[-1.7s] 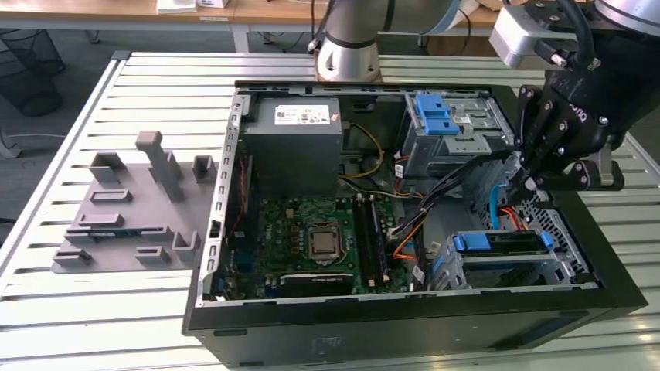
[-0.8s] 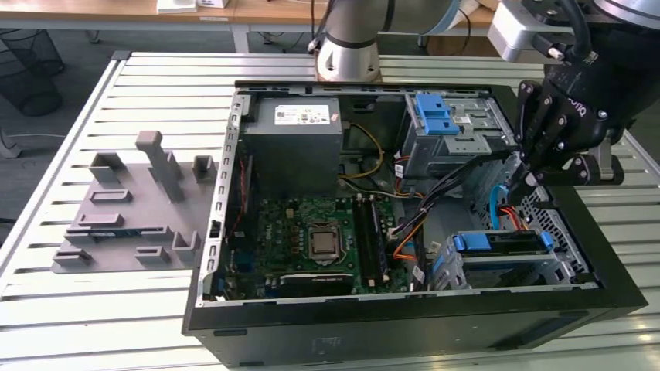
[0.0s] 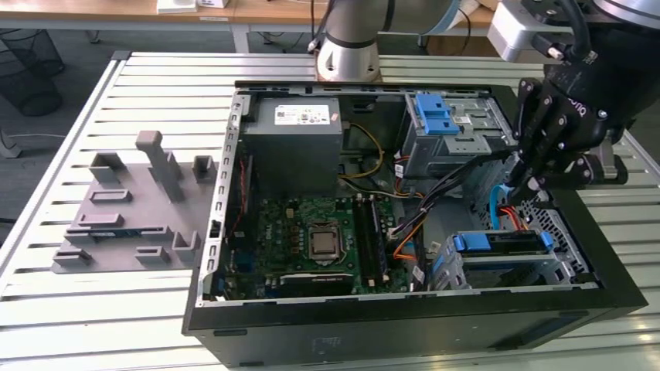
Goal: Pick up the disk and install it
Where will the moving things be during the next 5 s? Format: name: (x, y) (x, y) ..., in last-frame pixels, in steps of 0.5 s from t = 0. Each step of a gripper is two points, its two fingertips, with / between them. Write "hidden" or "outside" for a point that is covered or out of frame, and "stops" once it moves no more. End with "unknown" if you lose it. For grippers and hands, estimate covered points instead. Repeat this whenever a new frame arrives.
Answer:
black robot gripper: (506, 200)/(511, 203) (504, 200)/(510, 204) (503, 201)/(508, 204) (501, 202)/(506, 205) (499, 202)/(504, 206) (497, 205)/(502, 208) (496, 208)/(501, 211) (496, 211)/(501, 214) (496, 214)/(501, 217) (495, 217)/(500, 220) (495, 220)/(500, 223)

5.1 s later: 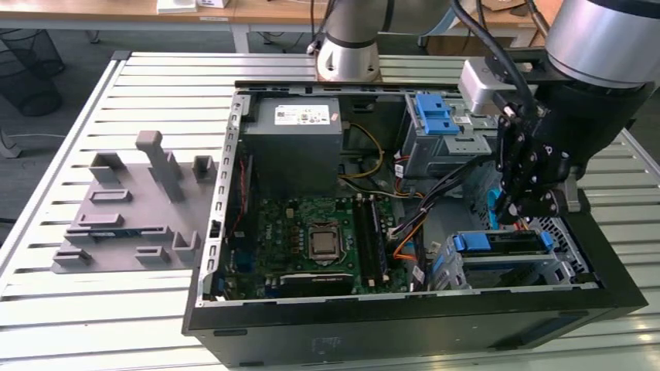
black robot gripper: (495, 221)/(500, 224) (495, 224)/(500, 227) (495, 228)/(500, 231) (495, 231)/(500, 235) (495, 233)/(500, 236) stops

